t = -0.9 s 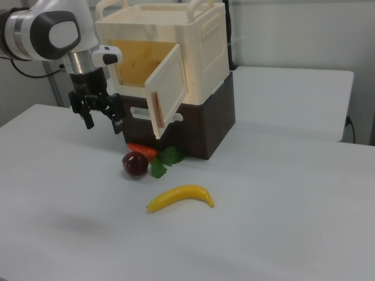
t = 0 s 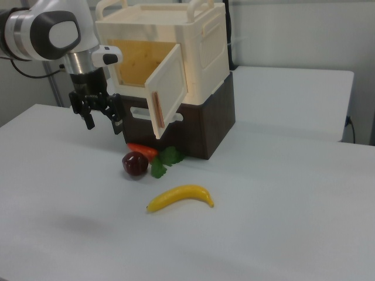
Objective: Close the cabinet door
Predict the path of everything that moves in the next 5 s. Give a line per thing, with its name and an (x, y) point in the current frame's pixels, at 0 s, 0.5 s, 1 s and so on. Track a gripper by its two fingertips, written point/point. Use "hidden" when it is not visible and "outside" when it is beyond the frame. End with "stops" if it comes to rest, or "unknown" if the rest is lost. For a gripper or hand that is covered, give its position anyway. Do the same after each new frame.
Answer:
cream cabinet door with copper handle: (166, 90) (166, 90) (166, 90) (166, 90) (166, 90) (159, 88) (149, 86) (145, 79) (146, 69) (147, 66) (148, 66)
gripper: (119, 133)/(93, 128) (110, 136)/(104, 135) (108, 127)/(108, 127) (109, 75)/(109, 74) (145, 50)/(145, 50) (173, 71)/(173, 71) (153, 74)/(153, 74) (120, 64)/(120, 64) (138, 58)/(138, 58) (142, 50)/(142, 50) (145, 52)/(145, 52)

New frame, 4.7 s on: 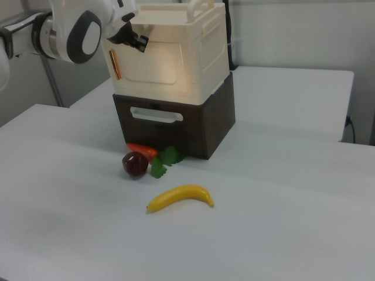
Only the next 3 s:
gripper: (144, 49)/(143, 49) (146, 53)/(145, 53) (145, 66)/(145, 66) (125, 105)/(125, 105) (110, 125)/(108, 125) (120, 128)/(98, 125) unknown

